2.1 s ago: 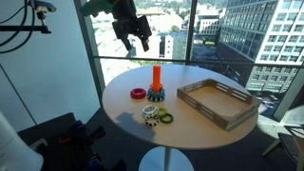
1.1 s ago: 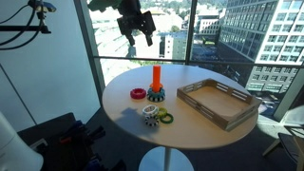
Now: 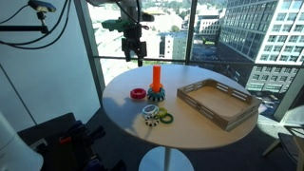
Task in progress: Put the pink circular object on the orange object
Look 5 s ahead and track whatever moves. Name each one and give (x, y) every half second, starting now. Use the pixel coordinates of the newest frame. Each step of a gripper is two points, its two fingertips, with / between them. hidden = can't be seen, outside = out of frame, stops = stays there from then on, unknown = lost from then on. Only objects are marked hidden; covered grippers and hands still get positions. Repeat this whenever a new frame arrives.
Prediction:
pink ring: (138, 93) (138, 93) (138, 93) (138, 93) (138, 93) (138, 93) (138, 93) (138, 93) (137, 90) (137, 83) (140, 72)
gripper: (140, 66)/(129, 62) (143, 78)/(134, 73) (144, 79)/(135, 74) (143, 88)/(134, 82) (145, 94)/(136, 87) (146, 97)/(137, 91) (145, 99)/(137, 92) (143, 98)/(139, 95) (142, 95)/(139, 93) (142, 86)/(139, 84) (145, 75)/(142, 73)

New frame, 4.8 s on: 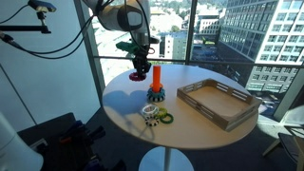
pink ring: (137, 76) (143, 65) (149, 57) (155, 57) (157, 60) (157, 62) (156, 63) (156, 64) (156, 65) stops
gripper: (143, 80)/(140, 78) (149, 67)/(145, 66) (155, 58)/(151, 57) (162, 59)/(158, 58) (163, 62)/(160, 61) (162, 65)/(159, 63) (162, 65)/(158, 64) (161, 67)/(158, 65) (164, 67)/(155, 62) (166, 66)/(155, 61) (170, 67)/(159, 62)

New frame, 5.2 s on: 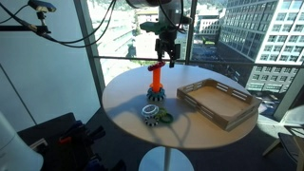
pink ring: (156, 66) (156, 67) (156, 67) (156, 67) (157, 67) (157, 67) (157, 67) (157, 74) (156, 88) stops
gripper: (171, 67)/(160, 62) (171, 69)/(160, 63) (171, 73)/(161, 66) (170, 70)/(160, 65) (170, 64)/(159, 58) (171, 64)/(160, 59) (173, 67)/(162, 62) (173, 70)/(162, 64) (170, 68)/(159, 63) (161, 65)/(150, 60) (151, 62)/(140, 58)

